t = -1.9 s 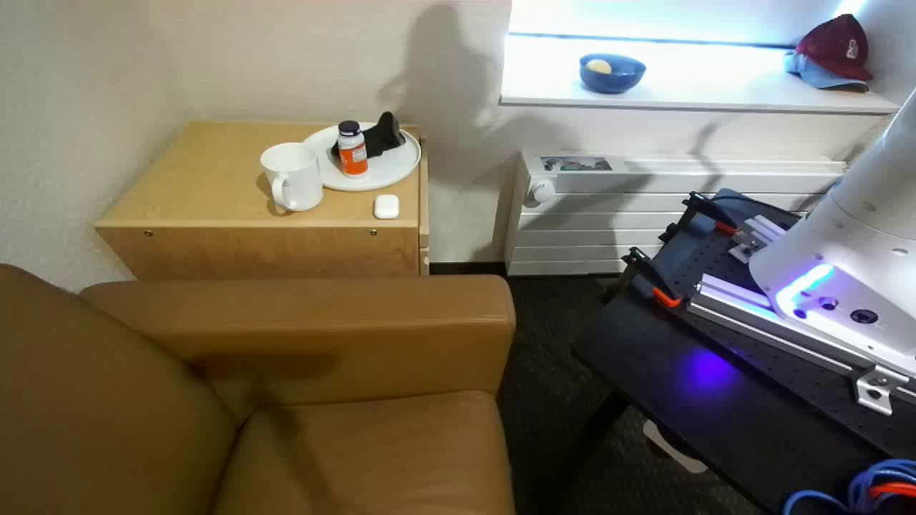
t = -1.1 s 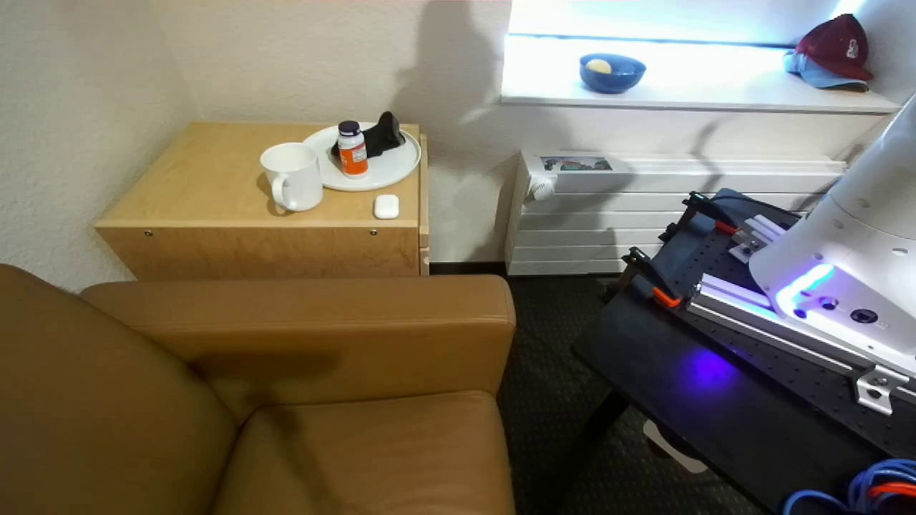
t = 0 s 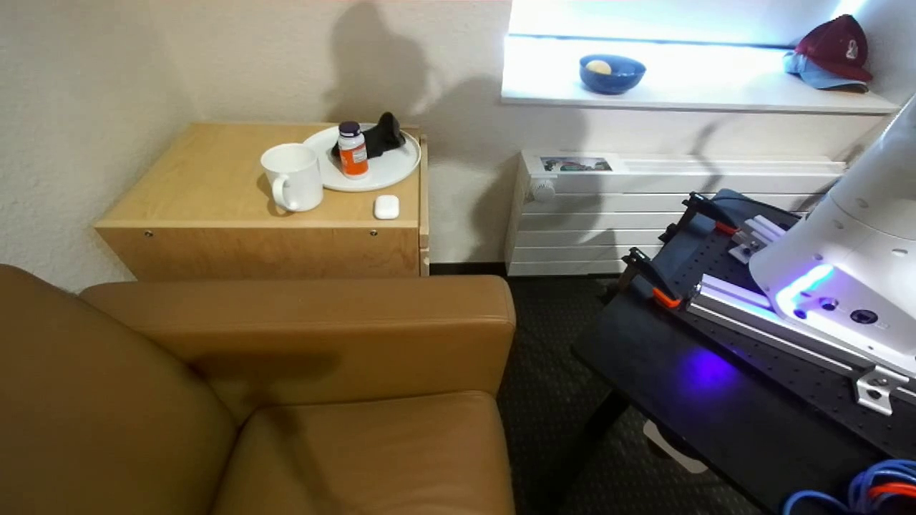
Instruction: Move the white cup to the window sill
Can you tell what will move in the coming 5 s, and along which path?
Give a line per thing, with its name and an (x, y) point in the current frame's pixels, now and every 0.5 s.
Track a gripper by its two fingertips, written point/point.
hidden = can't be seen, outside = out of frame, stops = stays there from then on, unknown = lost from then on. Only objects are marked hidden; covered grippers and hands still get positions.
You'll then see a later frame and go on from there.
gripper: outside outside (509, 51)/(437, 49) (439, 91)/(374, 83) (387, 118)/(327, 100) (349, 135)/(295, 113) (339, 146)/(292, 121) (331, 174)/(289, 149) (334, 187)/(293, 164) (328, 188)/(300, 172) (318, 182)/(312, 178)

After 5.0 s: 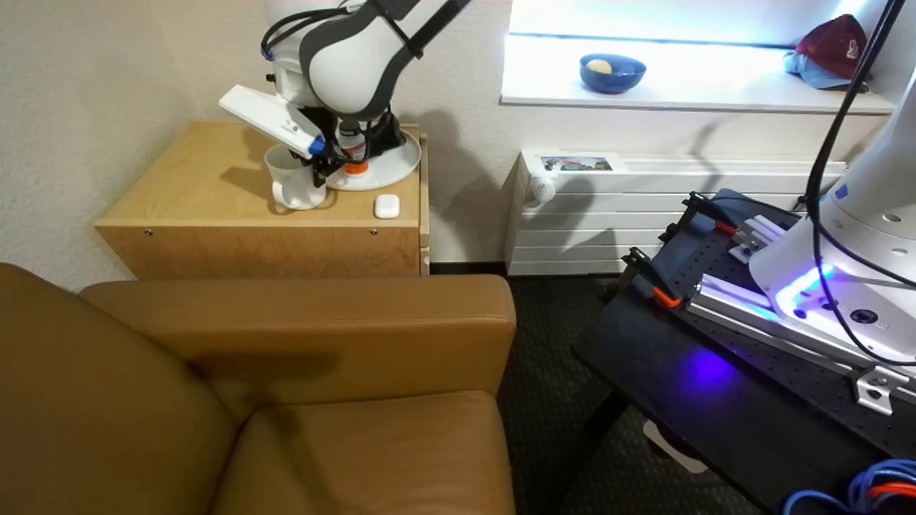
white cup: (295, 176) (284, 157) (317, 75) (358, 35) (413, 42) (486, 56) (544, 63) (565, 70) (578, 71) stops
gripper: (318, 182)/(312, 178) (309, 167)/(307, 166) (316, 77)/(313, 76) (403, 25)/(401, 23) (413, 46)/(411, 45) (510, 62)/(509, 61) (555, 69)/(555, 68) (585, 74)/(585, 73) (578, 72)/(578, 71) (571, 52)/(572, 52) (565, 63)/(567, 63)

